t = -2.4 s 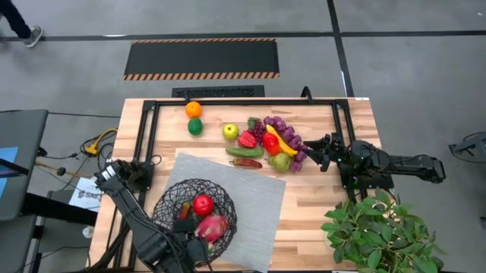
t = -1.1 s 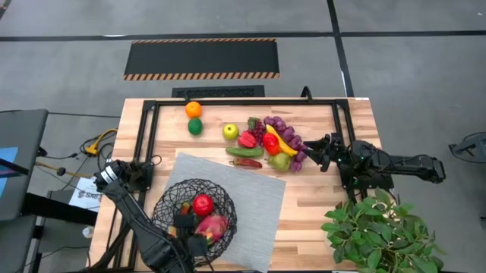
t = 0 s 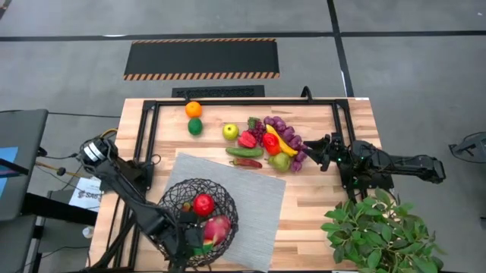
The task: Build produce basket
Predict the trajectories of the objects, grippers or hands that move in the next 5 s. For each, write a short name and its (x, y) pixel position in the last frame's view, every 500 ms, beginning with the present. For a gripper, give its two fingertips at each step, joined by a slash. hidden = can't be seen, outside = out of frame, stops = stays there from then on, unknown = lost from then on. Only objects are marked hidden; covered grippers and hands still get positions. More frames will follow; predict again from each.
watermelon slice: (194, 243) (193, 242) (192, 240) (190, 238) stops
robot's left gripper: (198, 242)/(195, 253) (190, 241)/(186, 252) (191, 240)/(186, 251) (194, 233)/(188, 252) (199, 214)/(196, 234) (200, 126)/(210, 142) (186, 90)/(199, 98) (189, 102)/(201, 108) (187, 102)/(199, 108) (187, 105)/(198, 111) (189, 105)/(201, 114)

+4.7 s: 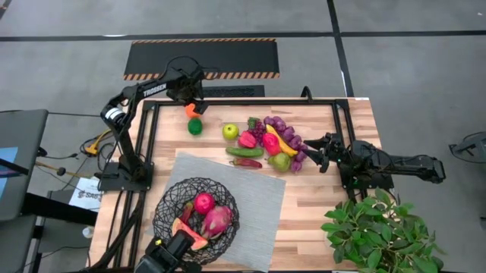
dark green lime: (195, 127) (195, 127) (195, 127) (195, 127) (195, 127) (195, 127) (195, 127) (197, 126) (198, 125) (195, 117) (188, 103)
robot's left gripper: (186, 105)/(198, 111) (191, 104)/(203, 112) (188, 92)/(201, 101) (184, 90)/(197, 100) (182, 92)/(195, 102) (175, 90)/(189, 98) (181, 115)/(194, 121) (187, 121)/(200, 127) (193, 126)/(203, 130) (200, 127)/(209, 131) (187, 108)/(196, 111)
robot's right gripper: (302, 149)/(304, 142) (305, 144)/(307, 136) (283, 126)/(290, 119) (224, 113)/(230, 104) (193, 121)/(199, 113) (200, 124)/(205, 114) (225, 130)/(230, 121) (234, 136)/(239, 125) (240, 128)/(245, 116) (250, 129)/(255, 117) (252, 125)/(257, 113)

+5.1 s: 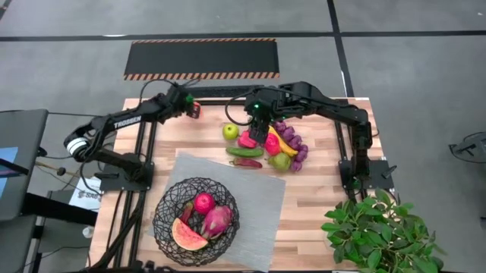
dark green lime: (187, 101) (187, 100) (206, 108) (207, 90) (216, 104) (221, 118) (207, 143) (201, 186) (200, 209) (197, 216) (195, 219)
orange: (194, 109) (199, 111) (219, 111) (219, 112) (220, 121) (222, 137) (222, 142) stops
yellow-green apple: (230, 132) (230, 132) (230, 132) (230, 132) (232, 136) (236, 146) (236, 150) stops
red bell pepper: (247, 140) (247, 140) (247, 140) (247, 140) (249, 141) (254, 145) stops
robot's left gripper: (181, 104)/(191, 106) (180, 108)/(190, 110) (201, 111)/(210, 115) (203, 94)/(213, 97) (210, 104)/(218, 109) (222, 120)/(228, 127) (200, 133)/(206, 143) (190, 183)/(196, 198) (192, 206)/(197, 221) (189, 189)/(194, 205) (210, 129)/(221, 146)
robot's right gripper: (252, 125)/(257, 113) (251, 125)/(257, 112) (251, 125)/(257, 112) (252, 126)/(257, 113) (253, 133)/(258, 120) (256, 142)/(260, 128) (266, 149)/(271, 134) (268, 154)/(273, 139) (269, 155)/(273, 139) (269, 151)/(274, 135) (268, 149)/(274, 134)

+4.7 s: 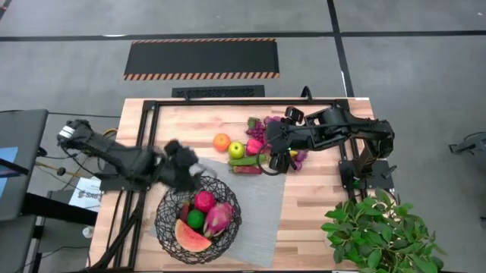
orange: (222, 142) (222, 142) (222, 143) (221, 140) (219, 136) (202, 165) (186, 194) (182, 206) (181, 207) (179, 208) (176, 211)
robot's left gripper: (196, 155)/(205, 171) (216, 125)/(225, 142) (219, 137)/(225, 152) (219, 138)/(224, 150) (216, 132)/(222, 145) (198, 165)/(201, 180) (184, 195)/(190, 211) (176, 198)/(183, 215) (175, 198)/(182, 215) (175, 198)/(182, 216) (185, 192)/(193, 211)

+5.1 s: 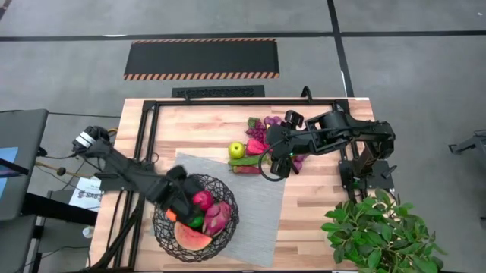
yellow-green apple: (236, 150) (236, 150) (235, 151) (230, 152) (226, 150) (223, 149) (225, 150) (218, 167) (192, 183) (186, 192) (185, 198)
robot's left gripper: (193, 182)/(202, 201) (232, 136)/(241, 154) (236, 137)/(243, 153) (236, 134)/(243, 151) (226, 133)/(235, 148) (221, 138)/(230, 151) (223, 141)/(231, 152) (221, 153)/(227, 166) (186, 177)/(194, 191) (186, 185)/(194, 198) (186, 186)/(195, 203)

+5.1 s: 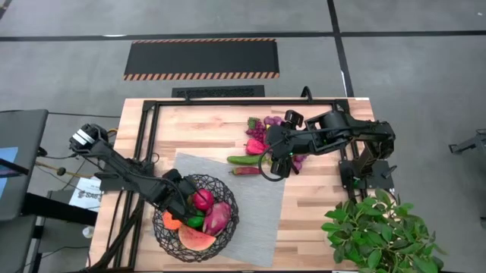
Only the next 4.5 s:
green pear: (280, 162) (280, 162) (280, 162) (280, 162) (280, 163) (279, 163) (279, 163) (268, 170) (235, 191) (214, 212)
robot's left gripper: (187, 186)/(195, 203) (200, 168)/(209, 186) (237, 140)/(243, 159) (272, 149)/(274, 169) (288, 154)/(288, 173) (284, 153)/(286, 170) (284, 154)/(286, 168) (289, 149)/(291, 165) (252, 164)/(252, 183) (215, 205)/(216, 226)
robot's right gripper: (269, 153)/(274, 137) (269, 153)/(273, 137) (311, 120)/(317, 106) (340, 122)/(346, 112) (342, 129)/(349, 121) stops

